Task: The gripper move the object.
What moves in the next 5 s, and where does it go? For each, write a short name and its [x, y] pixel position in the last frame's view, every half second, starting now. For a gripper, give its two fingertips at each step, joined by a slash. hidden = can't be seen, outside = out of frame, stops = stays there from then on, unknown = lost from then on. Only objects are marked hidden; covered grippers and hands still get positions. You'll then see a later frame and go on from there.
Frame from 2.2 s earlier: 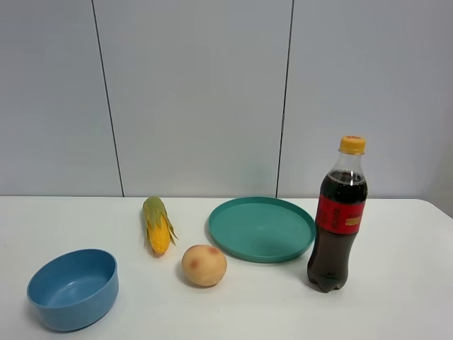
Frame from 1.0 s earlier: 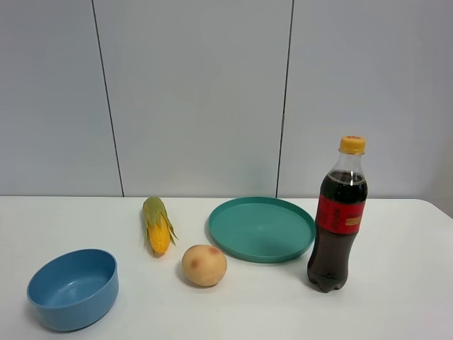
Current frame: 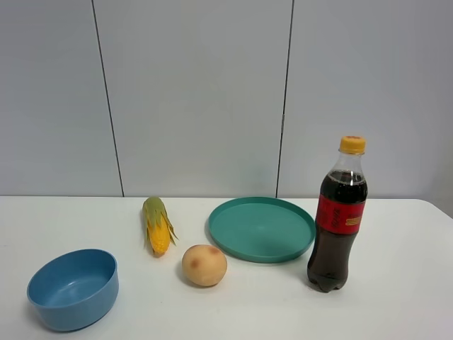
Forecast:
corn cob with green husk: [158, 225] [158, 225] [158, 225] [158, 225] [158, 225] [158, 225] [158, 225] [156, 225] [155, 181] [178, 85] [232, 89]
black gripper: outside outside outside [91, 161]/[143, 153] [130, 194]/[181, 188] [131, 216]/[182, 213] [130, 230]/[180, 231] [131, 230]/[172, 234] [141, 185]/[167, 193] [161, 95]/[186, 105] [216, 107]/[244, 120]

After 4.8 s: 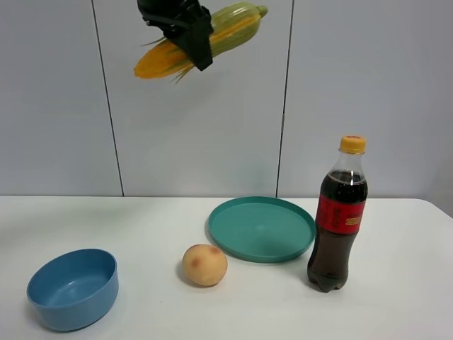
corn cob with green husk: [200, 41] [267, 141] [334, 242] [348, 258] [359, 278] [360, 294] [351, 301] [339, 300] [323, 301] stops
black gripper: [180, 55]/[205, 68] [255, 164]/[288, 177] [330, 272]/[371, 286] [337, 286]/[373, 303] [348, 305]/[379, 324] [352, 321]/[377, 339] [345, 327]/[370, 339] [337, 325]/[359, 339] [326, 322]/[344, 330] [316, 316]/[336, 314] [301, 268]/[326, 246]

